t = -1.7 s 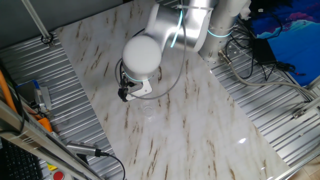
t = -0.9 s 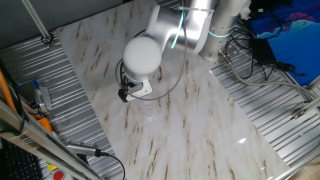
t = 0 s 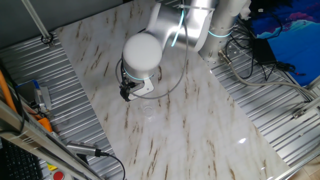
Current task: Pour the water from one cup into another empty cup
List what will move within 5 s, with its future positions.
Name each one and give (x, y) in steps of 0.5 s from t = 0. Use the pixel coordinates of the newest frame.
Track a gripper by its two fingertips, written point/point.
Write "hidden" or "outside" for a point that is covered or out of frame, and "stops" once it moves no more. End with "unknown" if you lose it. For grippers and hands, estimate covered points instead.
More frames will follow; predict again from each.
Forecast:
gripper: (146, 77)/(127, 86) (146, 77)/(127, 86) (148, 78)/(128, 86) (151, 81)/(132, 89) (151, 82)/(132, 90) (150, 84)/(131, 93) stops

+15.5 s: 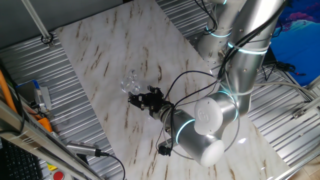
clear glass mug with handle: (131, 84) (132, 85) (133, 87) (133, 90) (130, 91) (127, 92) (126, 91) (127, 89) (129, 87) stops
gripper: (148, 88)/(130, 94) (148, 87)/(130, 93) (148, 87)/(130, 93) (146, 86)/(128, 94) (141, 85)/(123, 95) (137, 82)/(119, 92) (135, 80)/(117, 90) (135, 78)/(118, 88) (137, 75)/(119, 85) stops

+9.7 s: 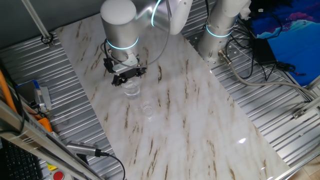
gripper: (140, 77)/(120, 86) (140, 76)/(121, 85) (142, 75)/(122, 84) (133, 75)/(112, 85) (117, 84)/(101, 92) (113, 88)/(104, 92) (108, 91)/(108, 91) (109, 91)/(109, 91) (106, 85)/(106, 85) (98, 80)/(98, 80) (94, 77)/(94, 77)

